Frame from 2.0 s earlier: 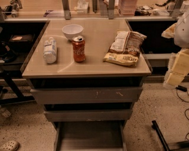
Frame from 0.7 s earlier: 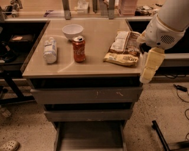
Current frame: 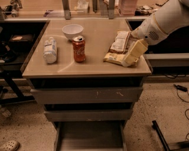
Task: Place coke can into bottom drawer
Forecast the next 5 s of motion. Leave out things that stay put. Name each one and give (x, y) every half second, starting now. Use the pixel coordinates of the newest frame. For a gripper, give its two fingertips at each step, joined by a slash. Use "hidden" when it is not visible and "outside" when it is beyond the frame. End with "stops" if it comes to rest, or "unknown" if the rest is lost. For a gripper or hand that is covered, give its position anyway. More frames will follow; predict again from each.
robot gripper: (124, 65)/(131, 33) (119, 57)/(129, 30) (114, 55)/(125, 31) (107, 57)/(117, 33) (97, 58)/(106, 35) (93, 59)/(102, 37) (87, 56)/(97, 37) (86, 56)/(97, 37) (81, 55)/(92, 38) (77, 54)/(89, 37) (75, 52)/(83, 39)

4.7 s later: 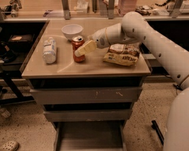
red coke can: (79, 49) (79, 48) (78, 47) (81, 42) (84, 44) (88, 50) (92, 55) (93, 71) (91, 88) (88, 100) (87, 114)
robot gripper: (76, 54)/(88, 37) (75, 52)/(81, 41) (75, 50)/(78, 43) (77, 45)/(80, 38) (79, 48)/(83, 40) (82, 53)/(85, 46) (85, 59)/(88, 51) (84, 75)/(89, 67) (83, 92)/(88, 84) (80, 104)/(85, 96) (81, 117)/(86, 109)

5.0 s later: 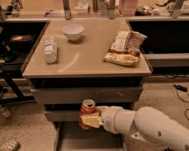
red coke can: (87, 114) (89, 112) (89, 116) (88, 122) (87, 128) (85, 131) (83, 134) (82, 140) (81, 145) (81, 146) (83, 146)
robot gripper: (81, 117)/(86, 109) (82, 115)/(87, 107) (82, 118)/(87, 111) (81, 124)/(87, 117) (80, 130)/(87, 123) (79, 133)/(85, 126) (77, 136)/(84, 129) (77, 142)/(84, 135) (75, 147)/(83, 141) (75, 148)/(84, 142) (77, 148)/(86, 143)

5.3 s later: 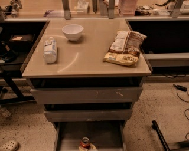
red coke can: (85, 146) (86, 142) (88, 139) (89, 137) (89, 137) (89, 138) (89, 138) (91, 138) stops
robot gripper: (79, 148)/(88, 143) (81, 144)/(90, 140) (83, 140)/(93, 137) (84, 138)/(94, 135) (84, 138)/(94, 135) (84, 139)/(94, 136) (84, 139)/(94, 136) (85, 138)/(96, 136) (79, 142)/(103, 136) (79, 142)/(104, 136) (81, 141)/(108, 135)

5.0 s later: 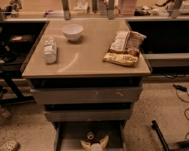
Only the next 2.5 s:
robot gripper: (81, 141)/(108, 135) (82, 143)/(111, 137) (83, 146)/(113, 140) (95, 140)/(127, 138) (107, 135)/(141, 136) (115, 131)/(150, 135)

